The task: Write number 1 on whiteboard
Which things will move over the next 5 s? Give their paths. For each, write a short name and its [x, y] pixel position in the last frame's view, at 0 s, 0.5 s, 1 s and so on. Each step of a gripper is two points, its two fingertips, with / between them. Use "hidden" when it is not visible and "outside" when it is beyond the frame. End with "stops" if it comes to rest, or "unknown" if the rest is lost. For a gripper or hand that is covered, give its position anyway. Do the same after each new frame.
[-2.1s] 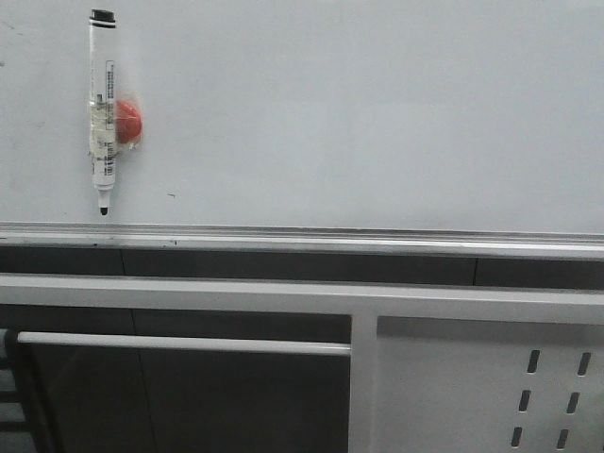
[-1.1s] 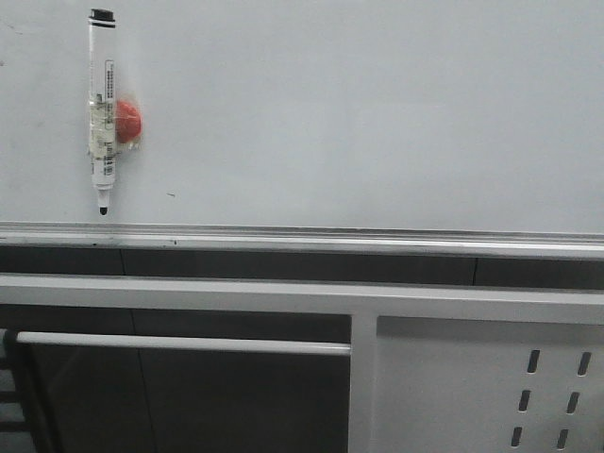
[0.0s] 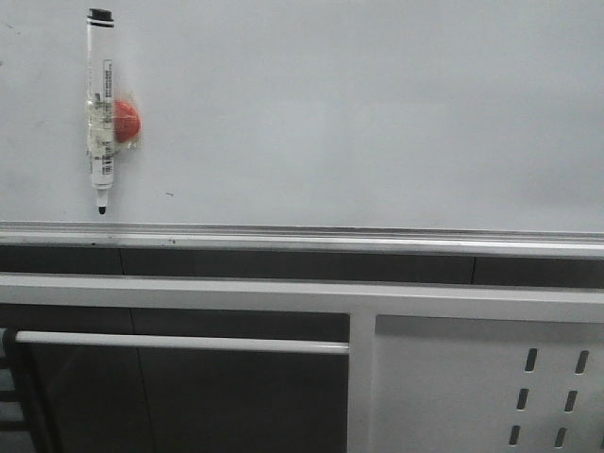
white marker with red magnet: [104, 112] [104, 112] [104, 112] [104, 112] [104, 112] [106, 109] [137, 80] [186, 74] [191, 94] [189, 103] [187, 111]
left gripper: outside [15, 109]/[0, 94] [74, 145]/[25, 116] [120, 142]/[71, 102] [139, 136]/[98, 112] [150, 152]/[106, 137] [172, 147]/[124, 121] [207, 173]/[157, 131] [201, 205]/[156, 150] [196, 212]/[153, 155] [192, 219]/[149, 160]

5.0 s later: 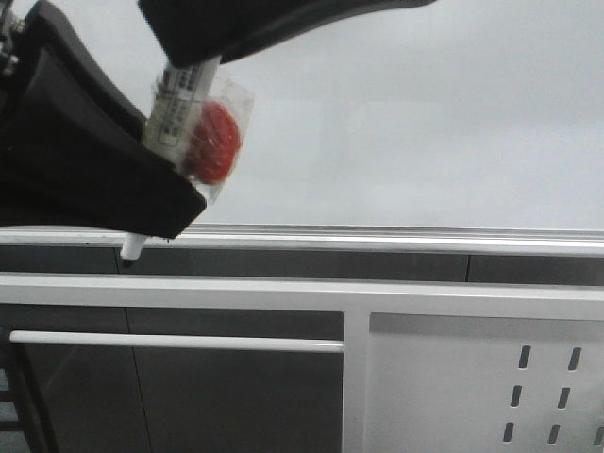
white marker with red magnet: [187, 111] [161, 62] [218, 22] [411, 13] [385, 25] [279, 7] [278, 9] [278, 9] [279, 9] [280, 9] hidden
left gripper: [192, 219]/[149, 160] [203, 135]/[127, 90] outside outside outside outside outside outside outside outside outside
right gripper: [159, 40]/[210, 42] outside outside outside outside outside [323, 17]/[311, 0] [325, 16]/[314, 0] [326, 15]/[314, 0] [326, 14]/[315, 0] [315, 46]/[310, 19]

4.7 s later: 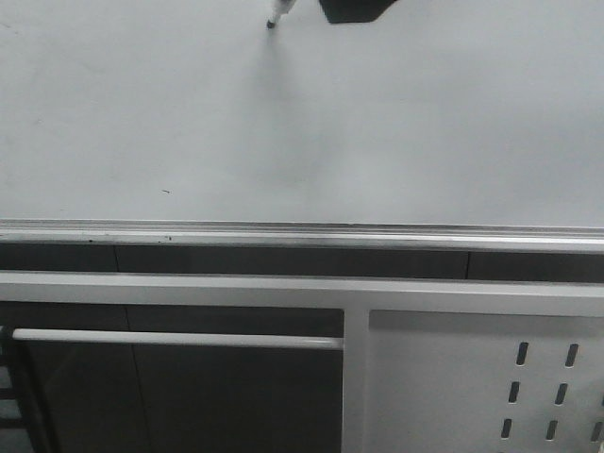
right gripper: [327, 13]/[315, 0] [307, 68]/[307, 31] [287, 123]/[298, 62] [276, 156]/[293, 80] outside outside outside outside outside outside outside

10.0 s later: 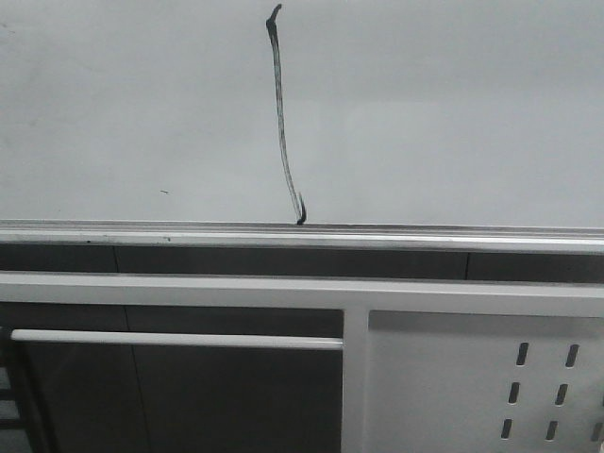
white marker with red magnet: hidden hidden hidden hidden hidden hidden hidden [131, 1] [153, 14] [172, 18] [187, 22]
left gripper: outside outside outside outside outside outside outside outside [189, 1]/[153, 3] outside [213, 13]/[179, 19]

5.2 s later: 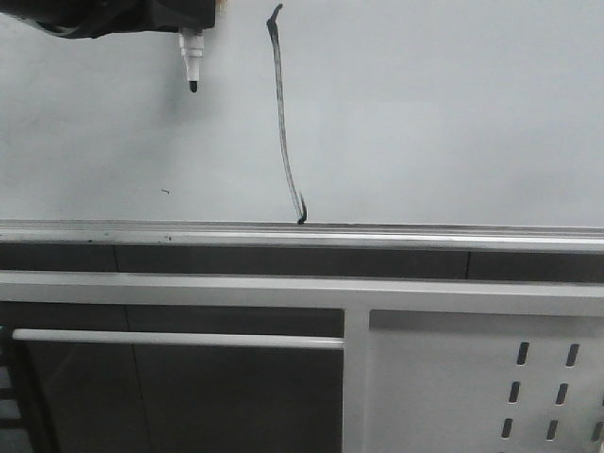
white marker with red magnet: [193, 25] [220, 25] [227, 28] [221, 30] [208, 32] [202, 34] stops
left gripper: [213, 13]/[179, 19] [238, 23]/[207, 29] [245, 36]/[215, 42] [240, 42]/[210, 48] [226, 48]/[197, 56] [220, 53]/[191, 61] [230, 28]/[190, 41] [254, 19]/[185, 44] outside outside outside

